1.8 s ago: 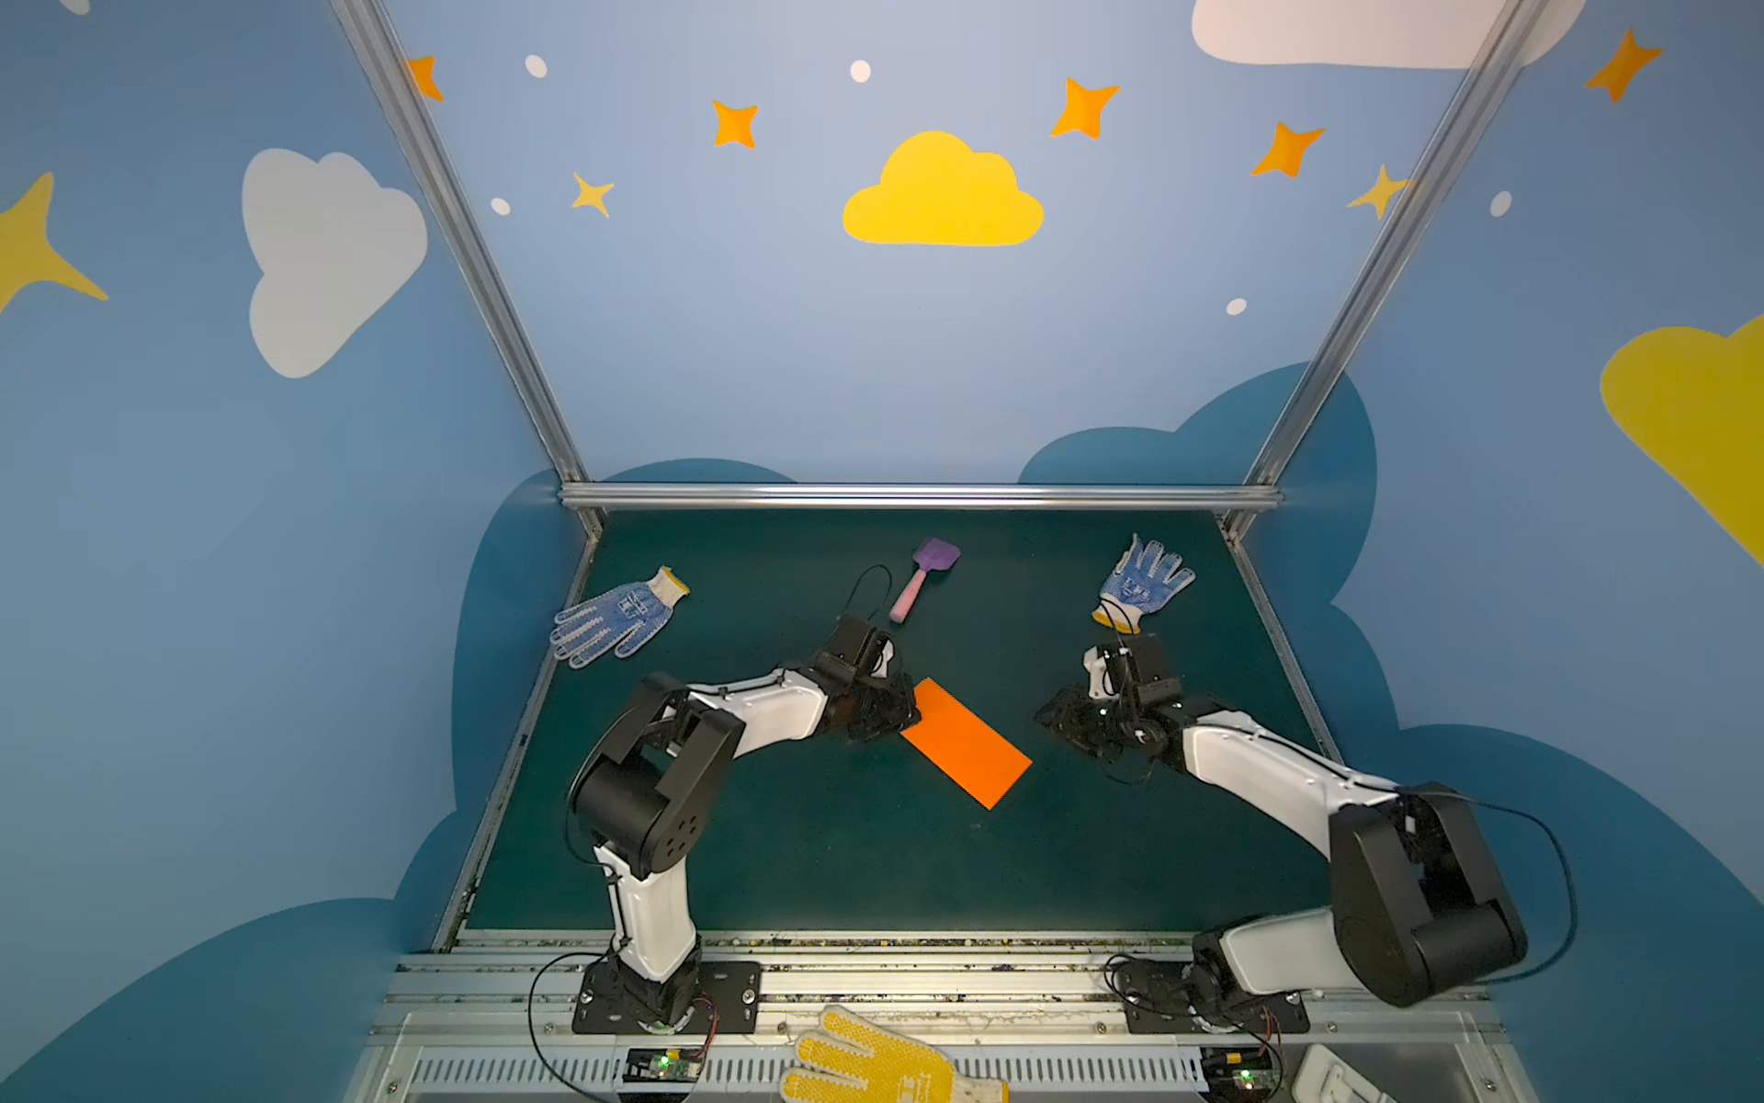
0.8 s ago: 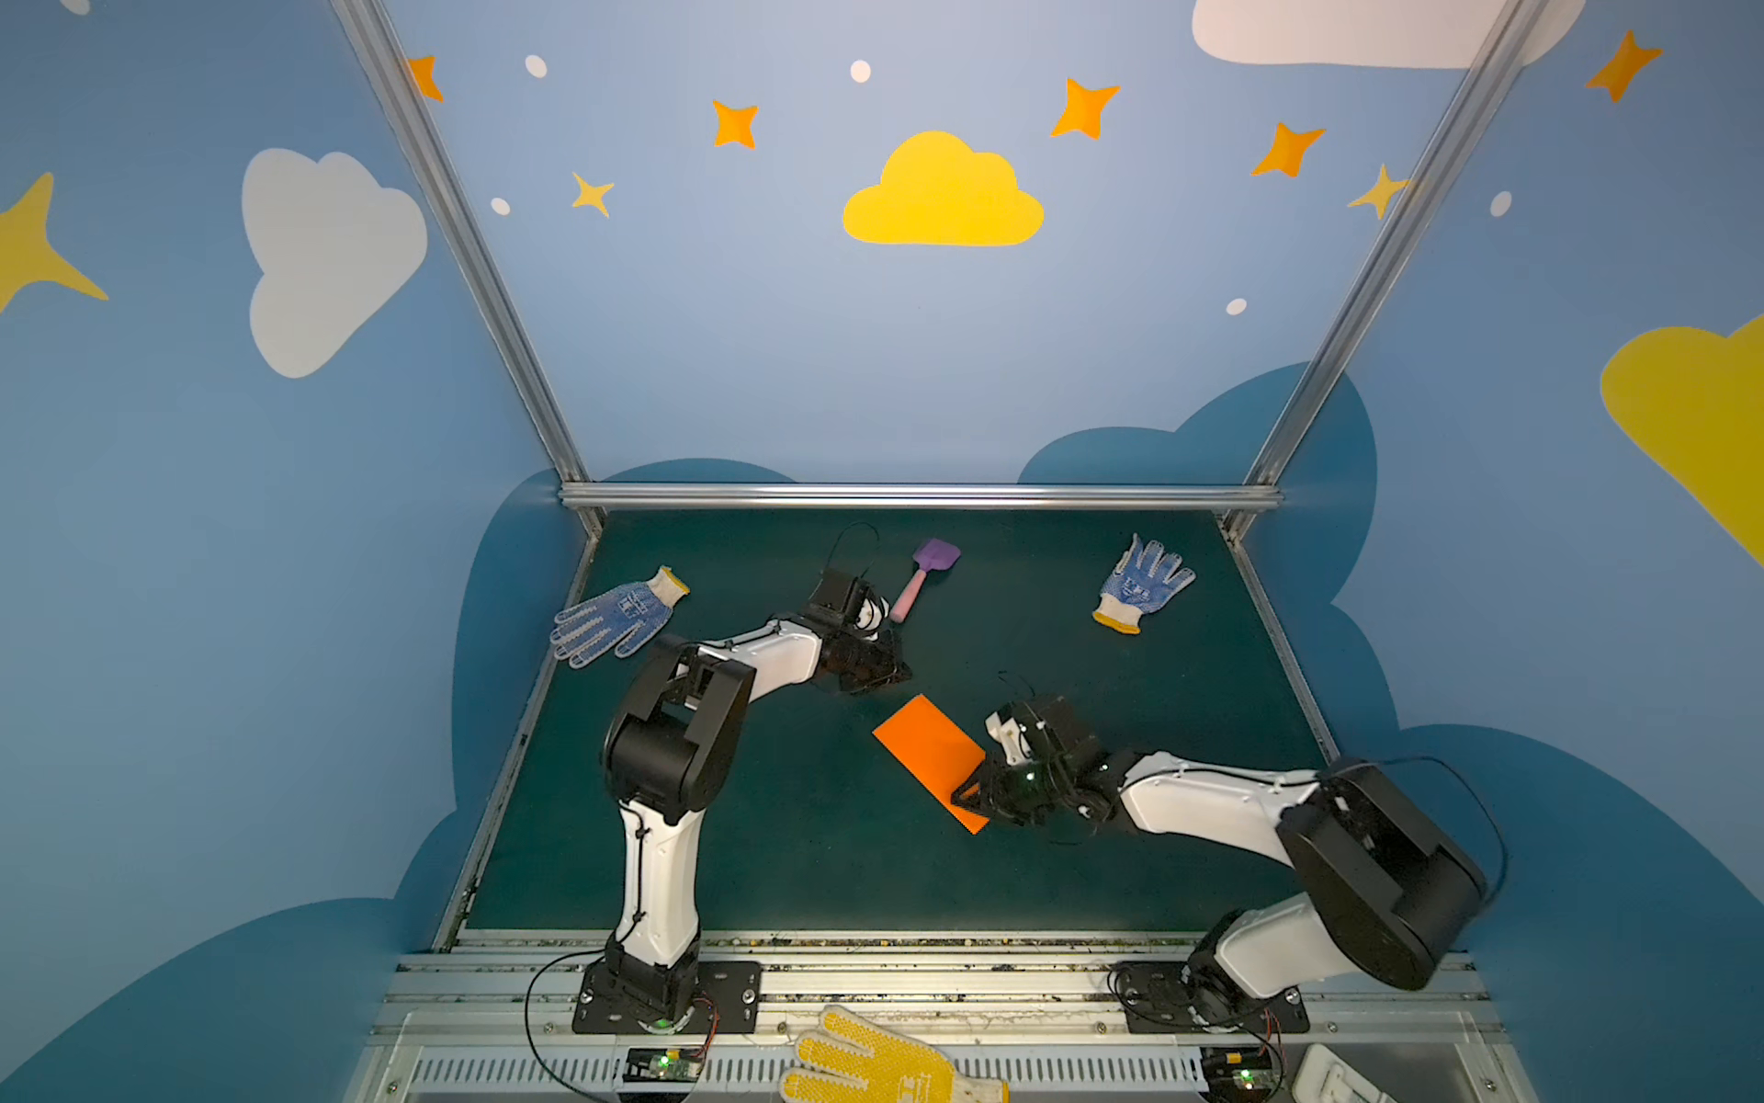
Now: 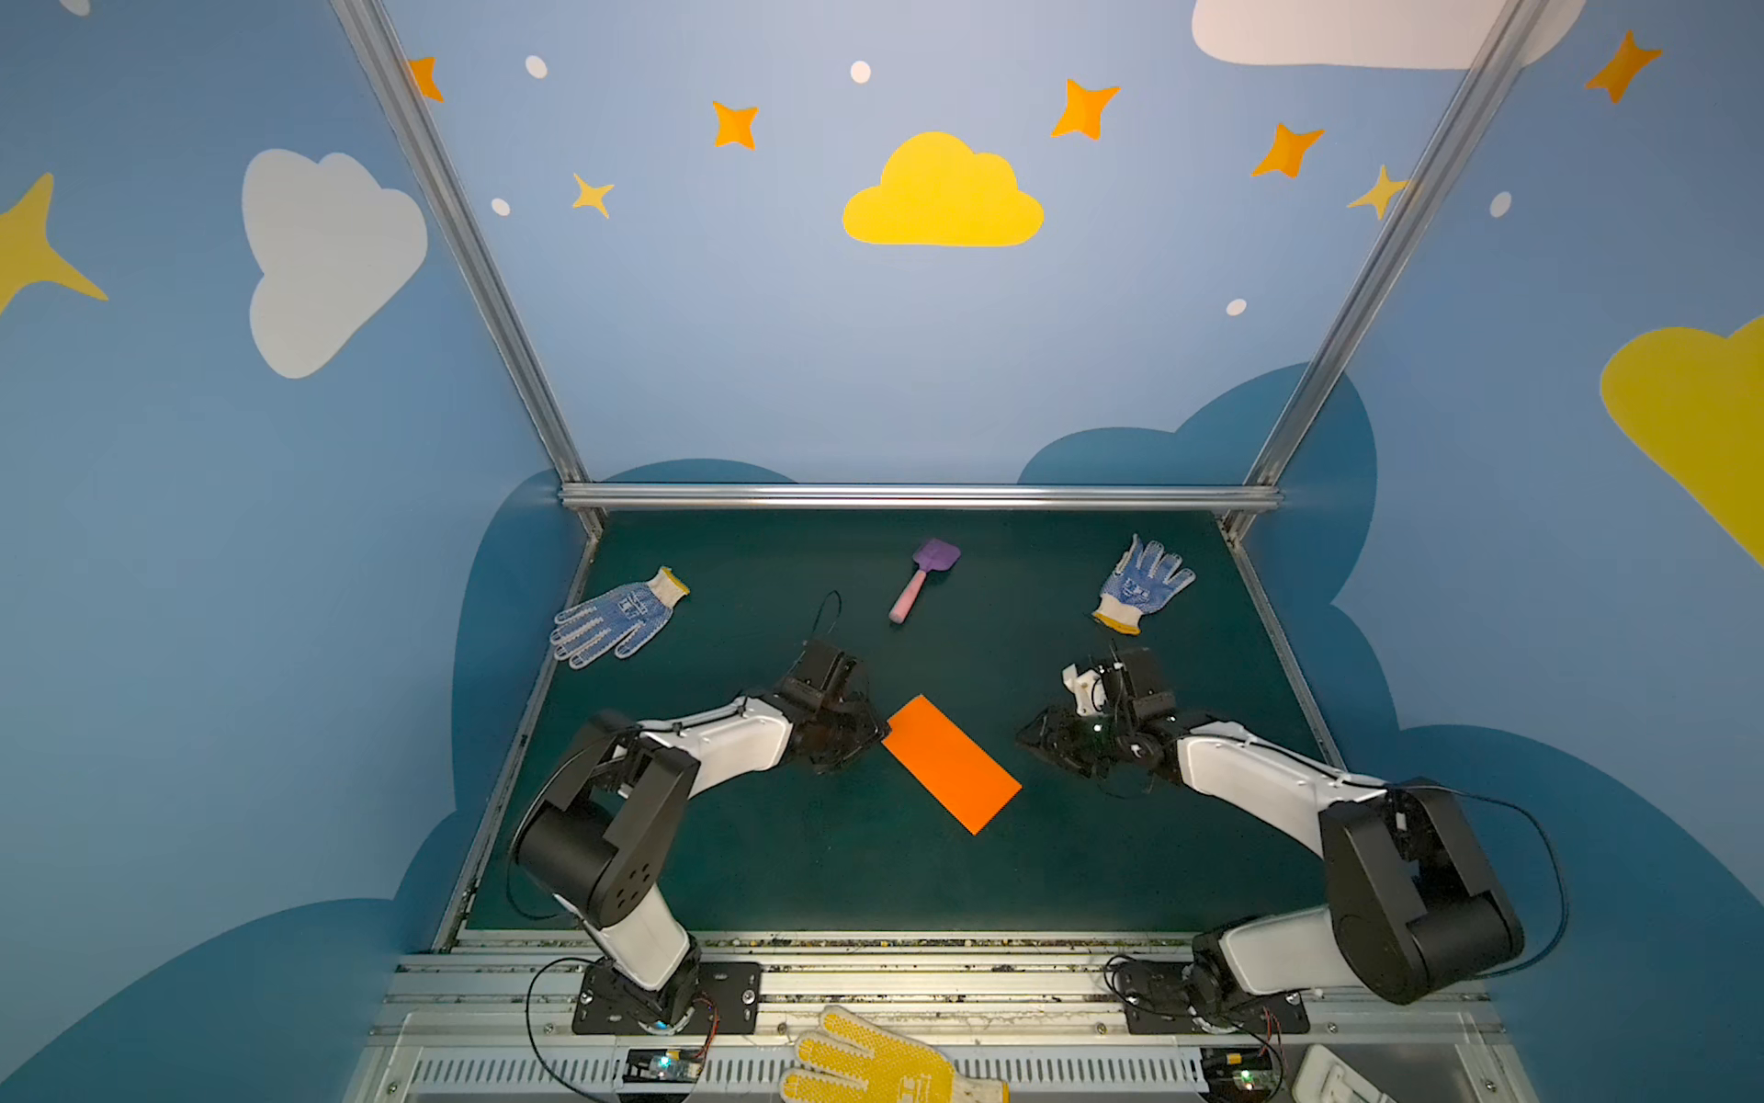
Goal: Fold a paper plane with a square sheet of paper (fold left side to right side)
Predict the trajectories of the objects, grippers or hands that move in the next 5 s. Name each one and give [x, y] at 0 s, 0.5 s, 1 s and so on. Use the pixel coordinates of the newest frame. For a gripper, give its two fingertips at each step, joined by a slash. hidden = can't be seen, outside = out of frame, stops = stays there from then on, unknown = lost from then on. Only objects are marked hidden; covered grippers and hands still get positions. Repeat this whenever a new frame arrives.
left gripper: [890, 725]/[882, 736] [934, 673]/[923, 684] [939, 664]/[928, 675] [944, 676]/[933, 685] [941, 685]/[932, 693] stops
right gripper: [1017, 733]/[1025, 742] [1023, 750]/[1031, 761] [1001, 761]/[1011, 772] [989, 778]/[1000, 789] [985, 781]/[996, 792] [986, 785]/[997, 796] [987, 791]/[998, 802] [987, 794]/[998, 802] [978, 767]/[989, 778] [980, 759]/[991, 769] [987, 780]/[996, 789]

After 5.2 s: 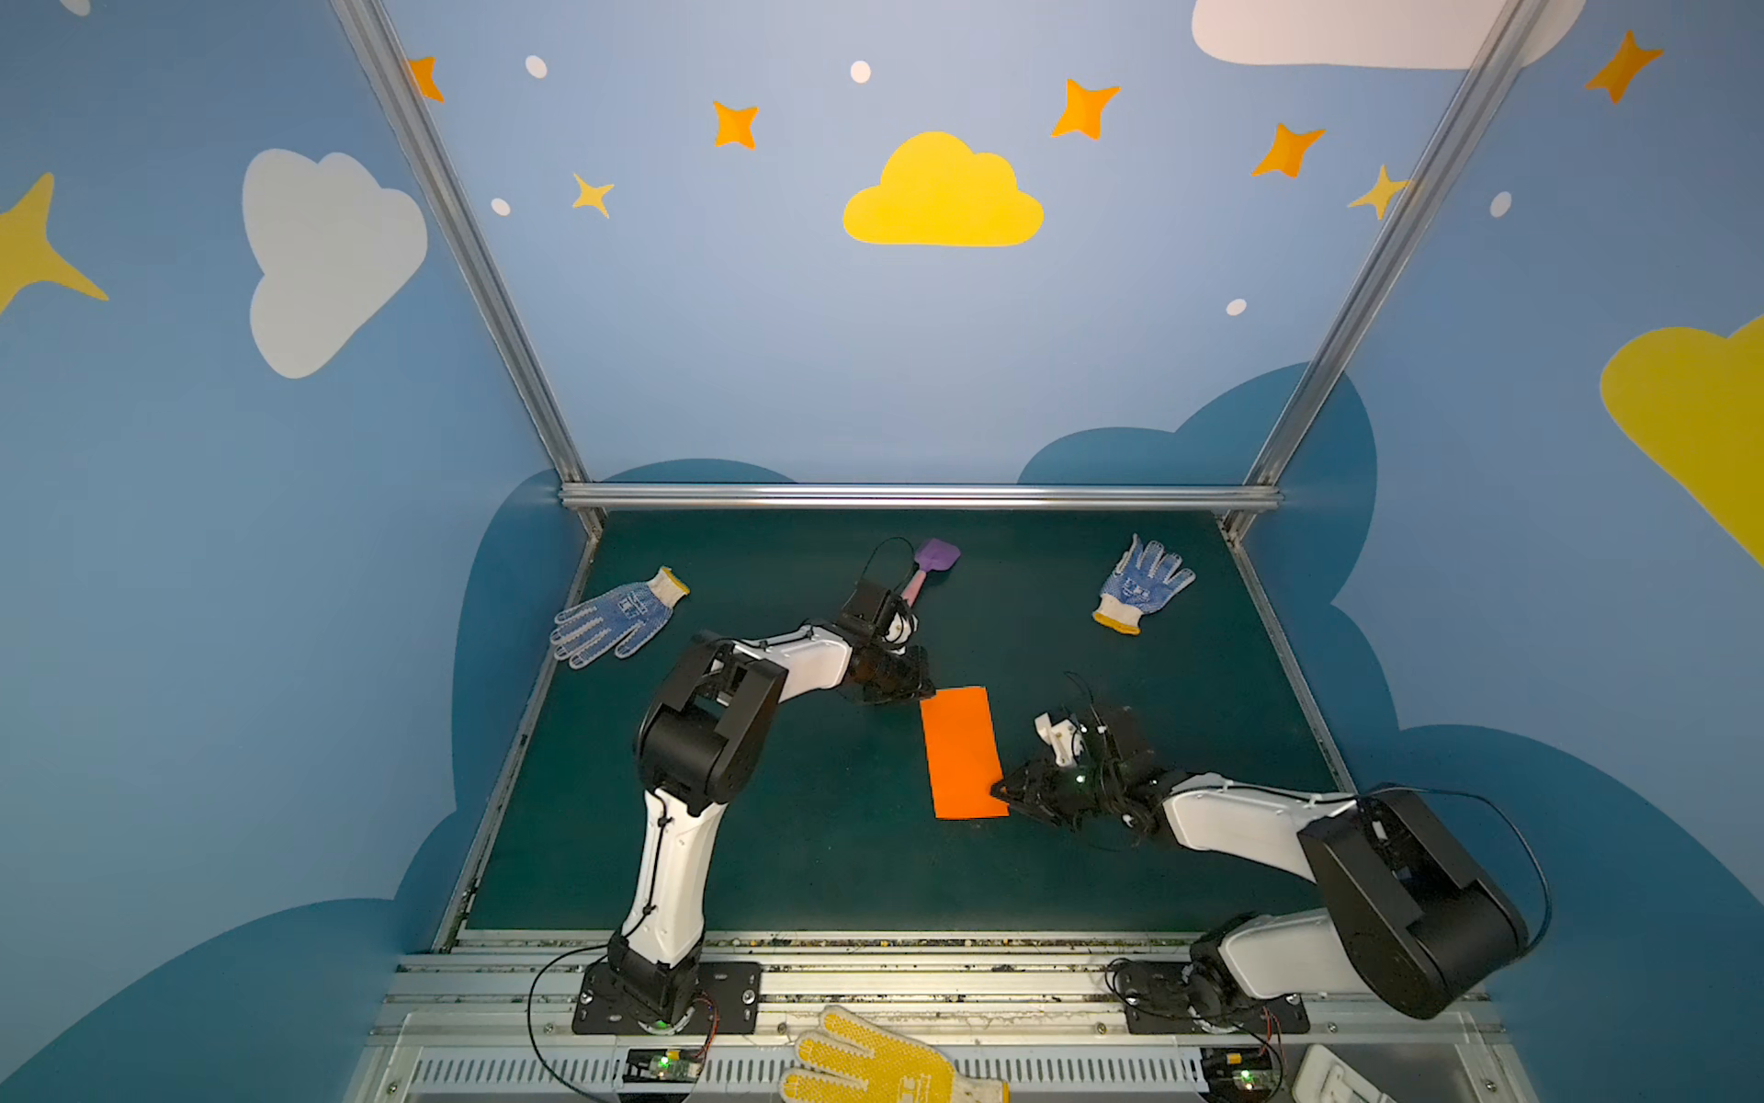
left gripper: [937, 689]/[929, 695] [937, 689]/[929, 695] [934, 689]/[929, 695] [934, 689]/[929, 695] [934, 690]/[928, 695] [930, 692]/[923, 698] [926, 695]/[918, 700] [923, 721]/[915, 730] [956, 772]/[948, 783] [954, 790]/[946, 801] [952, 794]/[944, 805]
right gripper: [989, 789]/[998, 797] [995, 797]/[1003, 805] [970, 772]/[978, 779] [947, 758]/[955, 764] stops

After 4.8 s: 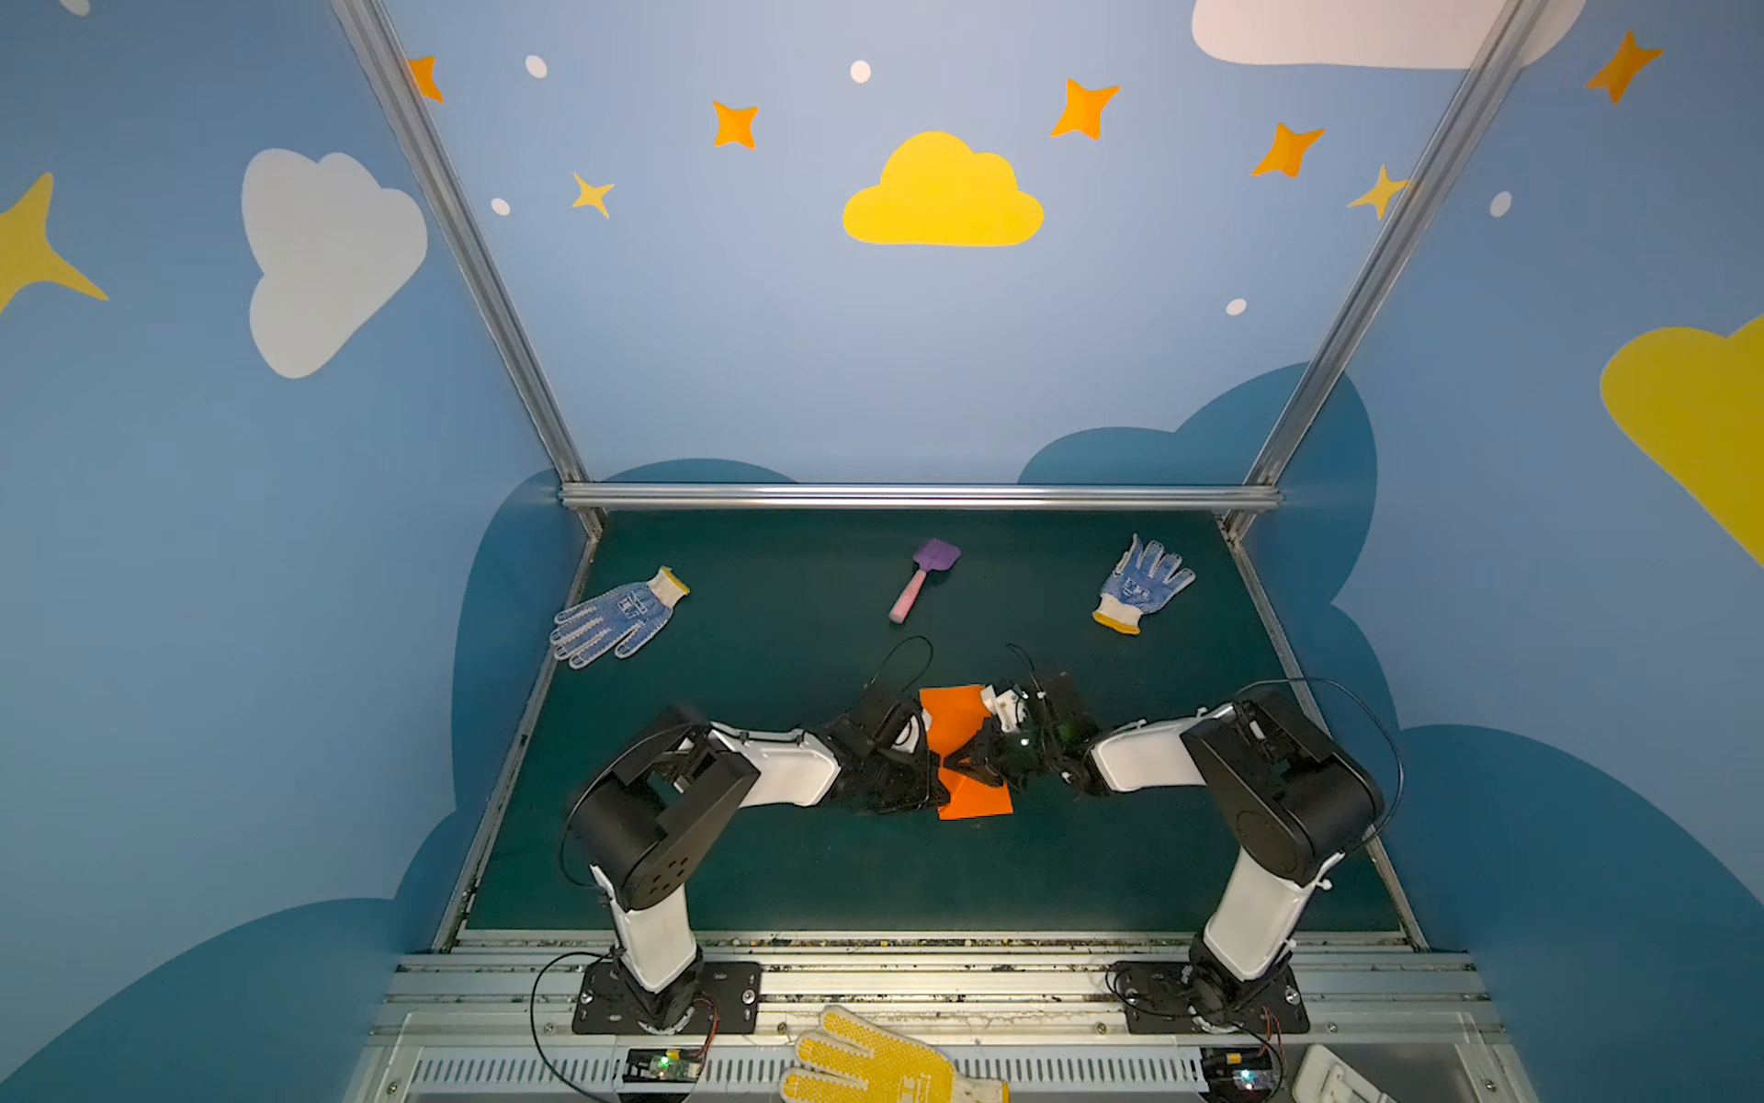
right gripper: [943, 761]/[951, 767] [945, 764]/[954, 772] [951, 764]/[959, 772] [949, 783]/[958, 791] [962, 776]/[970, 784] [1001, 742]/[1009, 751] [996, 743]/[1004, 751] [967, 770]/[976, 778] stops

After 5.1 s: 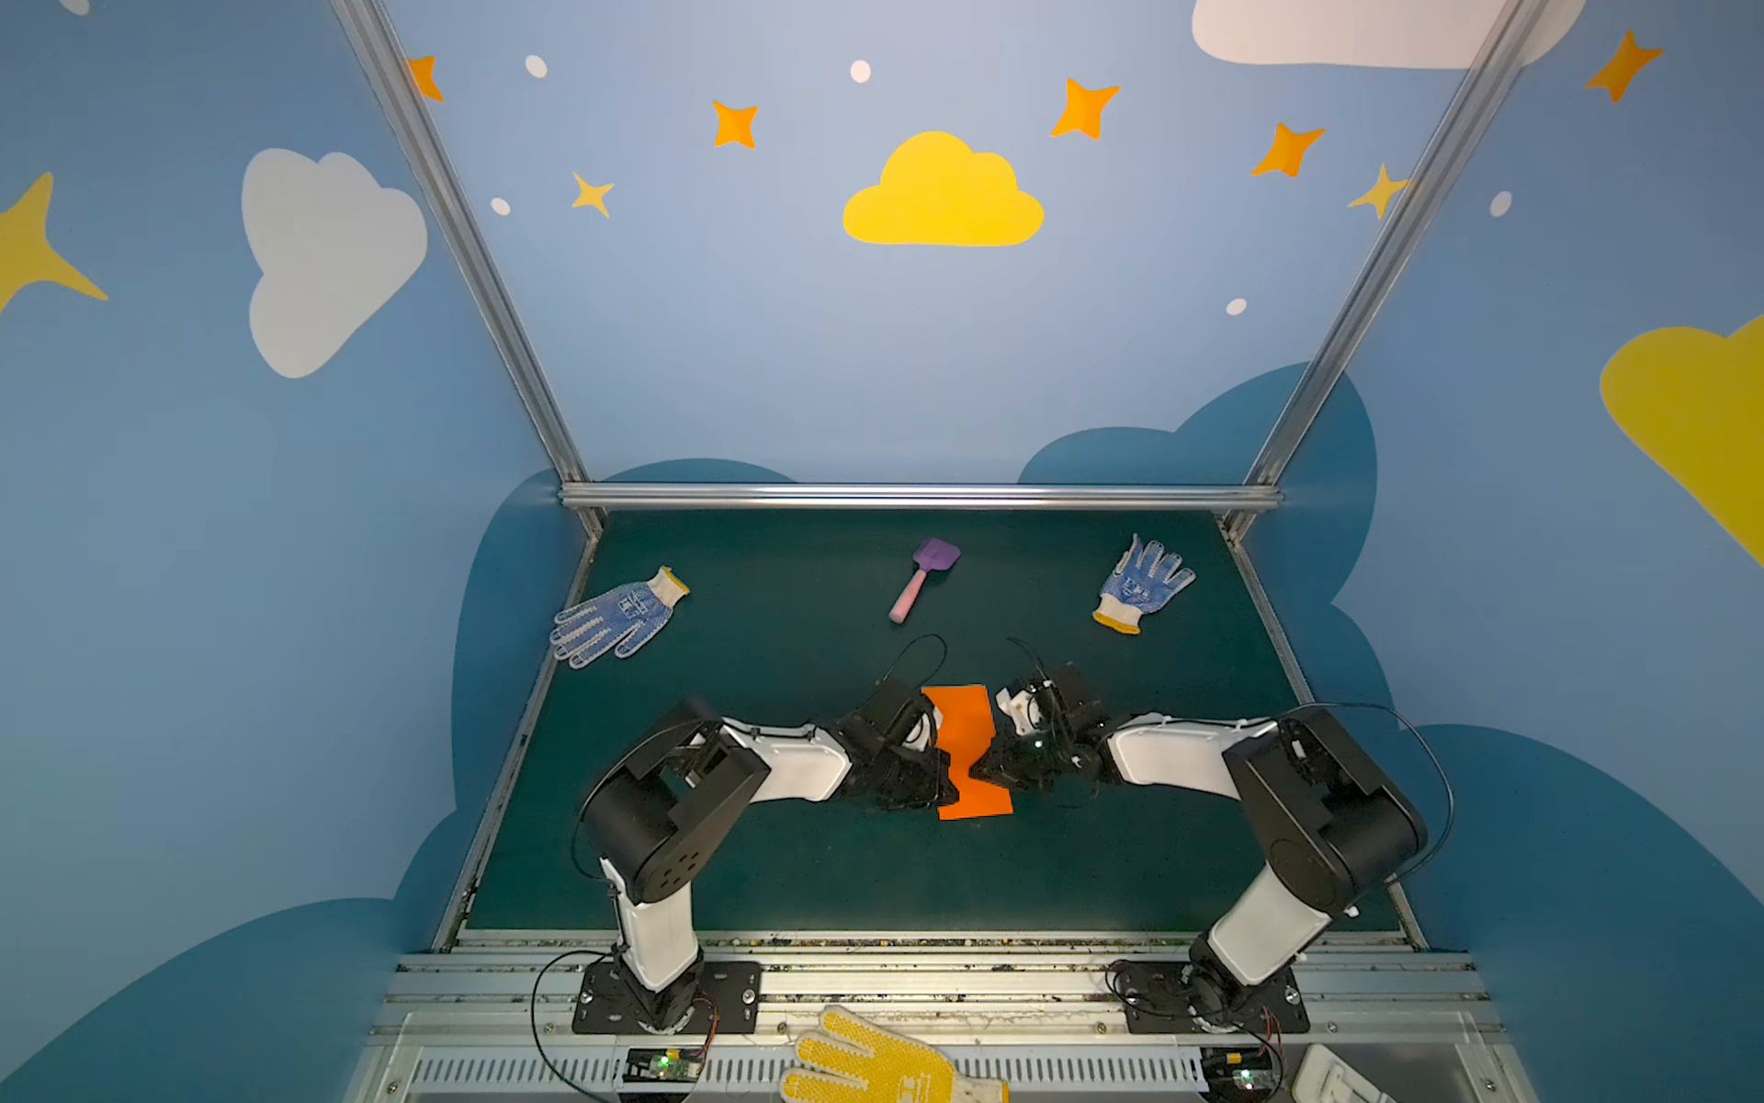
left gripper: [959, 791]/[951, 802] [959, 791]/[951, 802] [962, 742]/[954, 753] [945, 753]/[937, 761] stops
right gripper: [967, 772]/[976, 780] [1036, 725]/[1045, 736] [1042, 769]/[1050, 780] [1028, 808]/[1036, 816] [981, 780]/[989, 789] [989, 745]/[1001, 753] [971, 735]/[982, 746] [976, 763]/[985, 774] [970, 770]/[980, 779] [963, 773]/[973, 781] [954, 764]/[962, 775]

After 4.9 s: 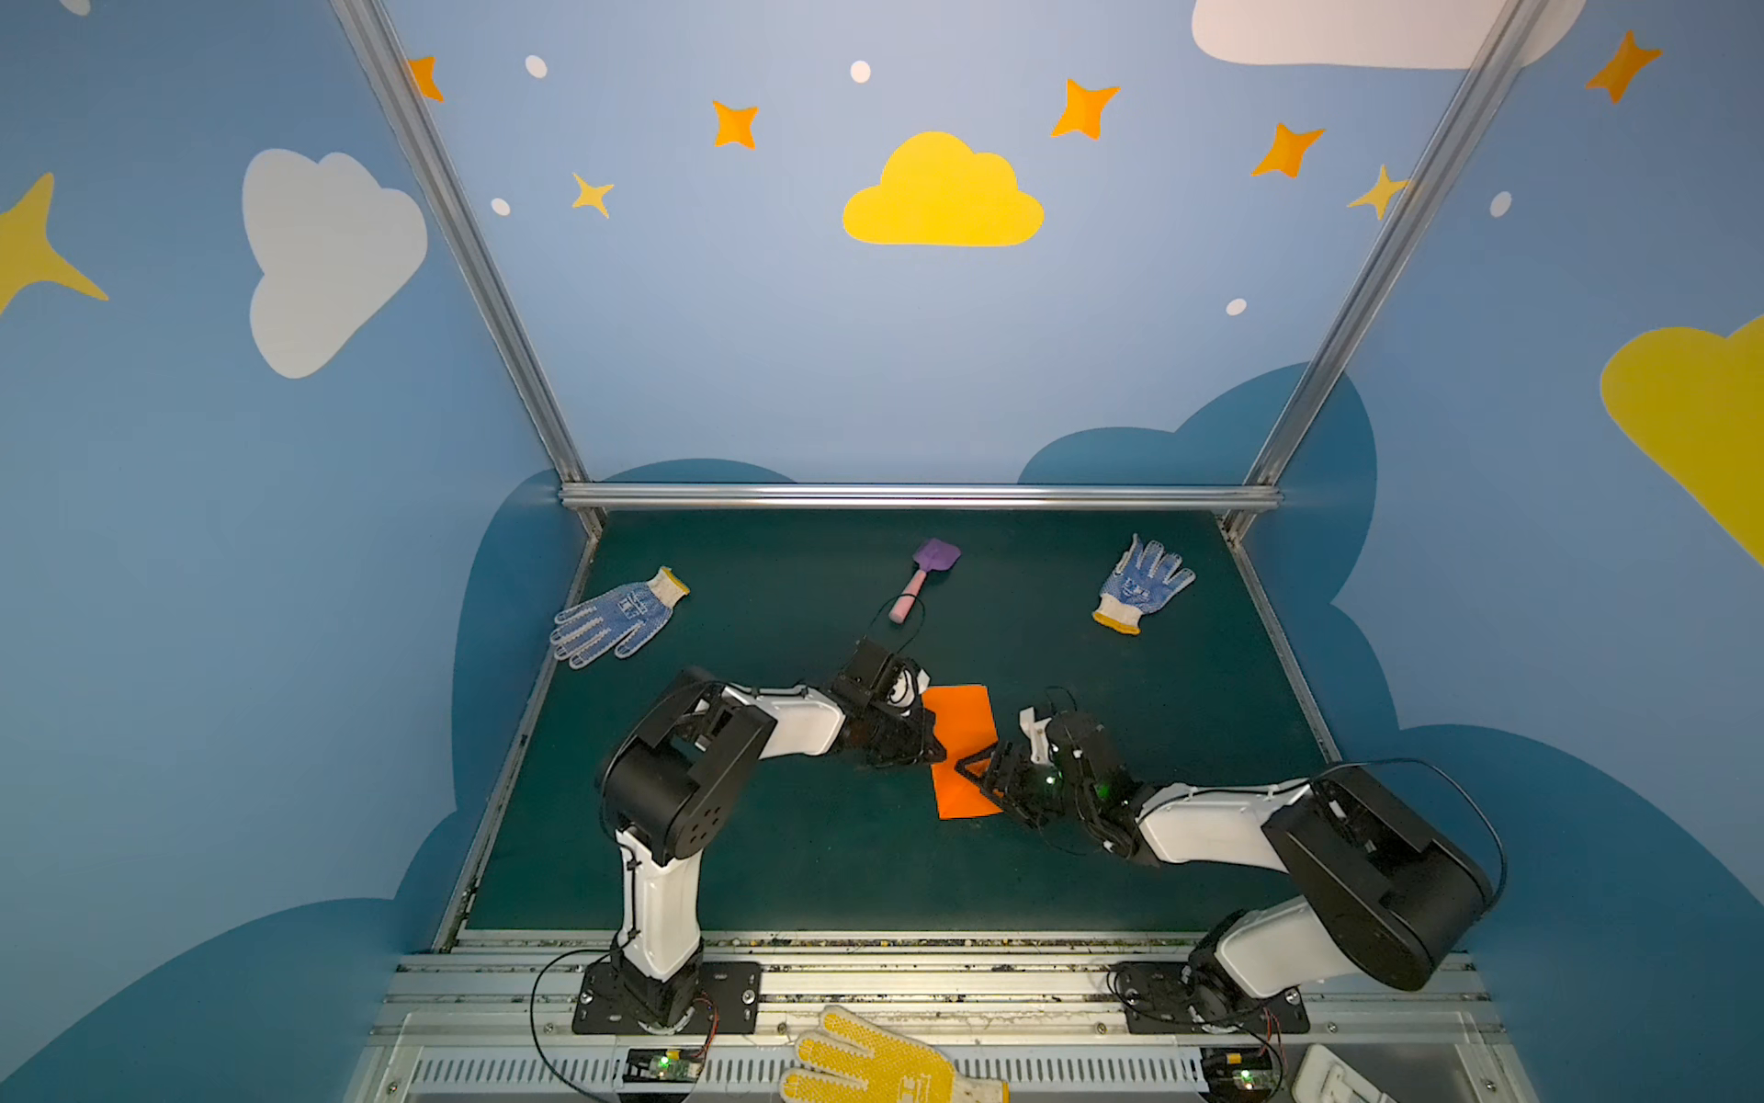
orange folded paper: [962, 750] [962, 750] [962, 750] [964, 750] [965, 750] [936, 740] [899, 727] [907, 753] [907, 753] [911, 740] [918, 718]
left gripper: [948, 750]/[940, 758] [944, 750]/[935, 758] [958, 739]/[950, 747] [966, 730]/[958, 738] [956, 726]/[948, 734] [939, 724]/[924, 730] [920, 723]/[898, 727] [995, 753]/[970, 747] [897, 696]/[884, 704] [856, 673]/[848, 686] [853, 673]/[845, 685]
right gripper: [954, 764]/[962, 775] [954, 766]/[962, 775] [958, 769]/[966, 777] [959, 769]/[967, 778] [959, 769]/[967, 778] [998, 766]/[1007, 776] [1047, 763]/[1055, 773] [1069, 756]/[1078, 767] [985, 761]/[989, 778] [945, 759]/[949, 776] [936, 751]/[943, 765]

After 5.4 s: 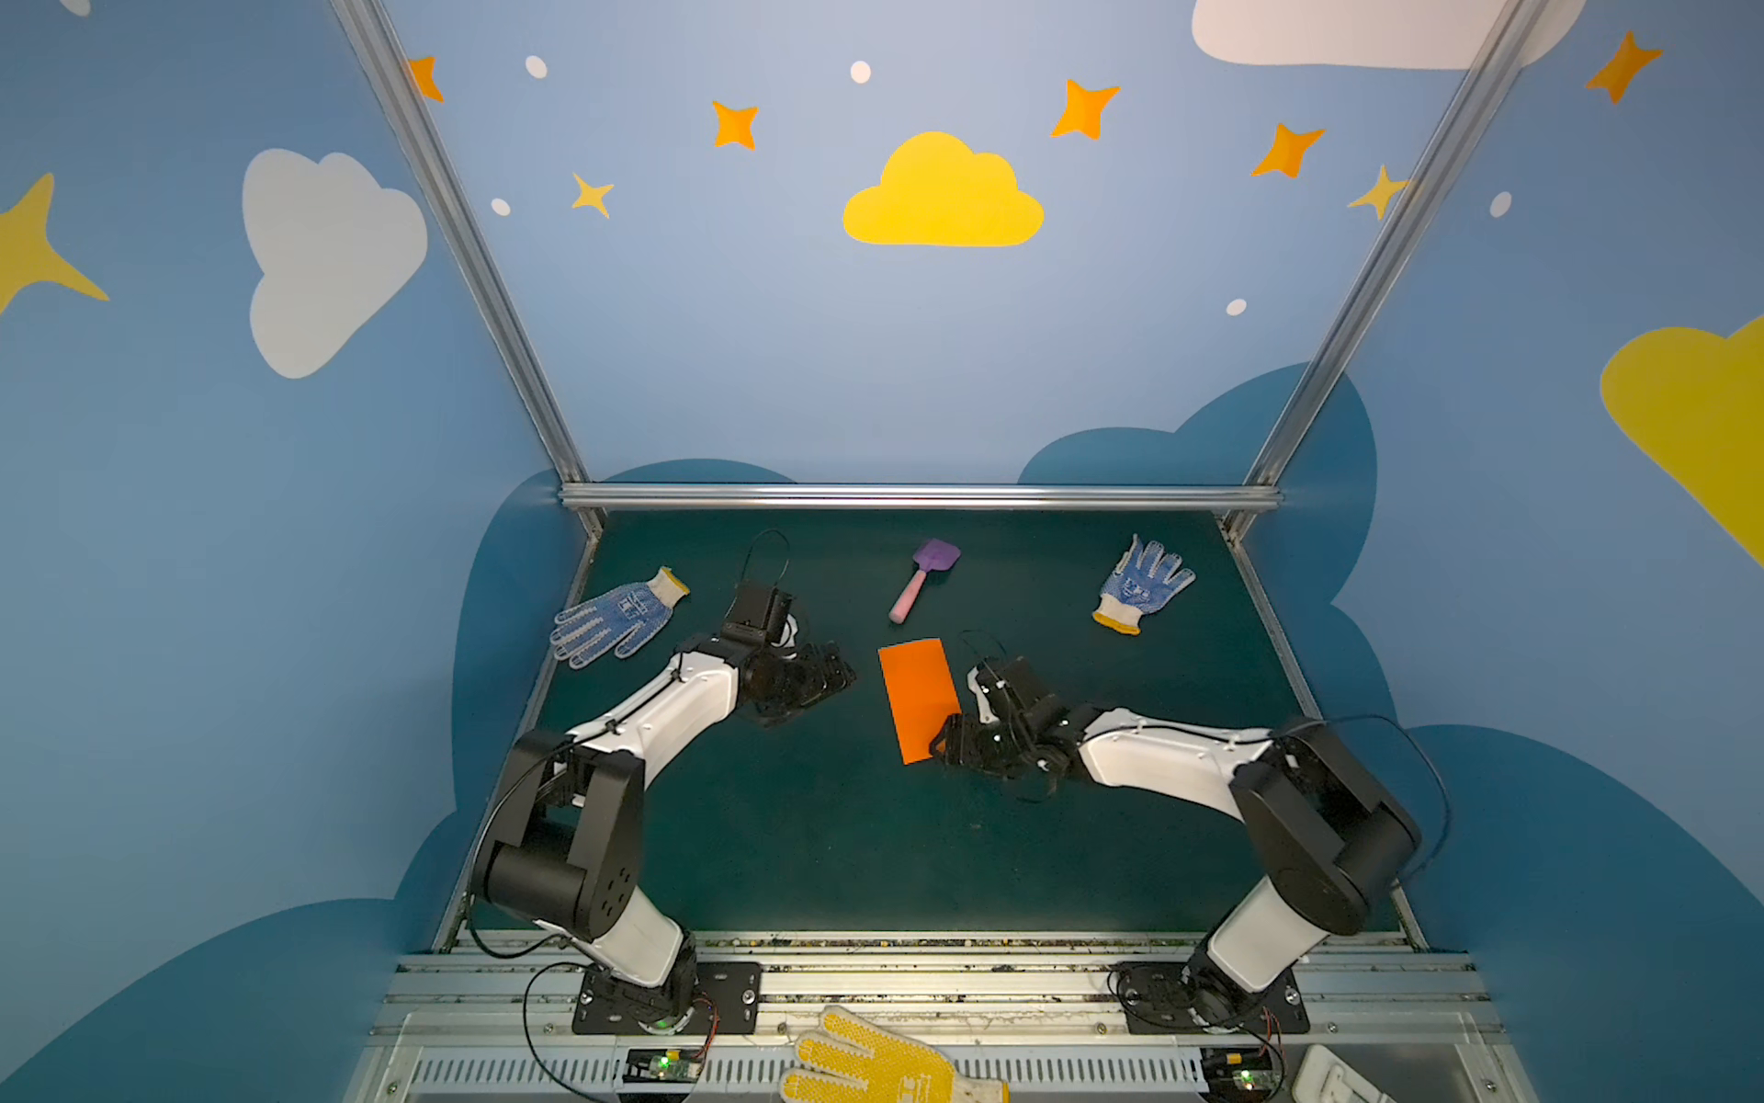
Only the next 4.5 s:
orange folded paper: [923, 700] [923, 700] [923, 700] [923, 700] [923, 699] [923, 698] [924, 706] [926, 721] [926, 743] [926, 747]
left gripper: [852, 673]/[843, 684] [881, 675]/[873, 686] [910, 677]/[902, 688] [940, 678]/[932, 689] [936, 682]/[928, 692] [933, 685]/[925, 694] [927, 700]/[919, 708] [919, 722]/[911, 731] [909, 736]/[901, 745] [907, 739]/[899, 747]
right gripper: [929, 745]/[937, 756] [935, 734]/[944, 745] [942, 724]/[950, 733] [948, 714]/[956, 722] [948, 714]/[956, 722] [948, 714]/[956, 722] [945, 723]/[954, 731] [940, 737]/[949, 745] [904, 793]/[921, 821] [887, 792]/[906, 825]

